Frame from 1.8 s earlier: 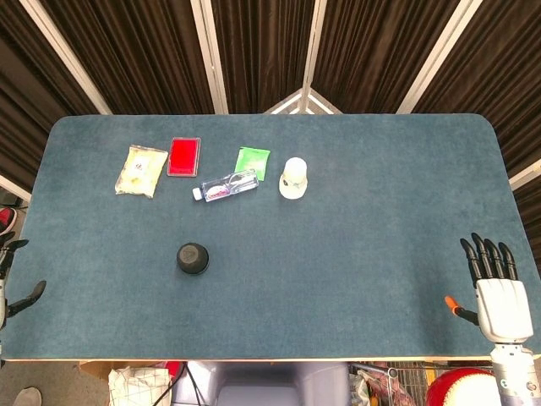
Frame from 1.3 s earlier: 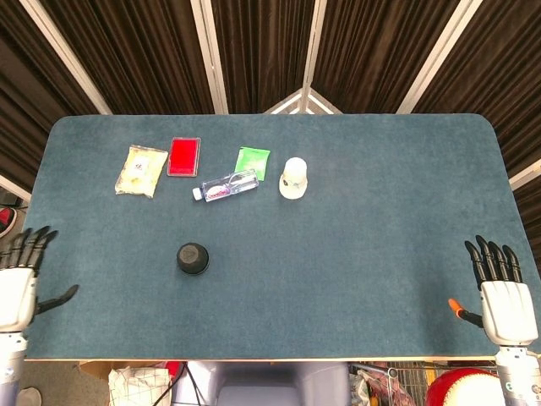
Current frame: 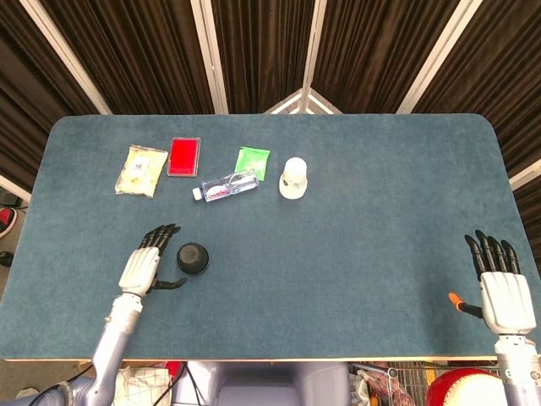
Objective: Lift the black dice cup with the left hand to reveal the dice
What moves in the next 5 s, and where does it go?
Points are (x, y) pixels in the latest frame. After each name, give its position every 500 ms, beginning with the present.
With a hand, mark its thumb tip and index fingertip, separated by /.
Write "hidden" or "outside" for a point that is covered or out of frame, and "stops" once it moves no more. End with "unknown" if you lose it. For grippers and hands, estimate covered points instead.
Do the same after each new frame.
black dice cup cover: (192, 258) (192, 258) (192, 258) (192, 258) (190, 255) (190, 255) (194, 254) (202, 252) (197, 249) (197, 256) (206, 270)
black dice cup base: (194, 260) (194, 260) (194, 260) (194, 260) (192, 256) (192, 256) (196, 256) (203, 253) (199, 250) (199, 257) (211, 272)
left hand: (185, 280)/(179, 228) (190, 280)/(186, 231) (192, 280)/(188, 230) (196, 277)/(193, 231) (194, 272)/(192, 230) (195, 273)/(193, 232) (198, 272)/(198, 235) (205, 270)/(208, 233) (200, 268)/(209, 234) (200, 276)/(210, 241) (208, 292)/(217, 252)

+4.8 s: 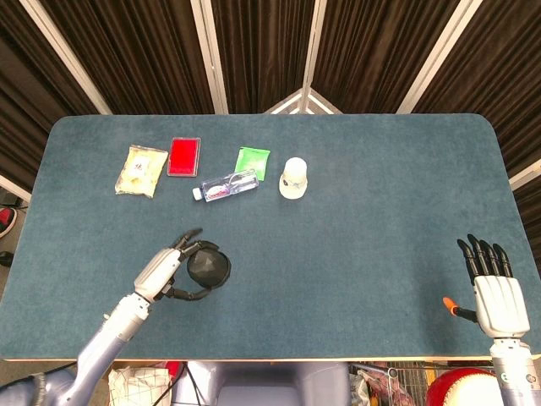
black dice cup cover: (208, 267) (204, 273) (178, 236) (190, 250) (194, 260) (187, 254) (191, 262) (193, 272) (167, 239) (179, 244) (183, 244)
black dice cup base: (211, 269) (211, 277) (179, 235) (192, 250) (201, 264) (189, 255) (194, 263) (198, 277) (168, 239) (180, 245) (184, 245)
left hand: (210, 289)/(218, 248) (205, 297)/(216, 257) (172, 255)/(187, 222) (188, 271)/(202, 233) (199, 285)/(206, 240) (188, 275)/(198, 235) (192, 283)/(198, 242) (194, 297)/(188, 250) (166, 258)/(177, 222) (180, 263)/(186, 227) (184, 261)/(189, 226)

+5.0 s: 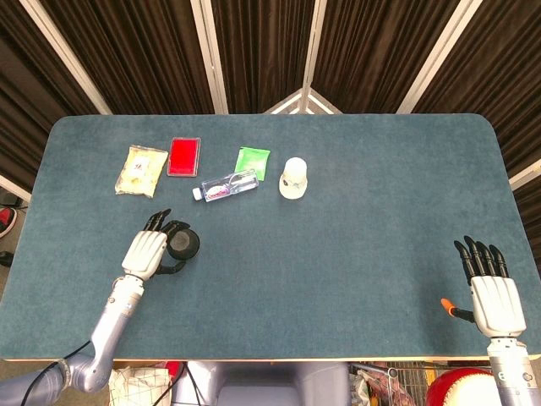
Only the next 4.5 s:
black dice cup cover: (183, 244) (192, 247) (200, 251) (198, 254) (198, 254) (198, 254) (205, 253) (224, 255) (246, 257) (251, 257)
black dice cup base: (184, 245) (193, 249) (200, 253) stops
left hand: (184, 261)/(189, 226) (193, 264)/(199, 230) (199, 271)/(205, 234) (200, 273)/(207, 228) (200, 274)/(206, 228) (199, 268)/(206, 227) (206, 268)/(213, 228) (223, 272)/(231, 230) (236, 281)/(247, 229) (207, 280)/(216, 224)

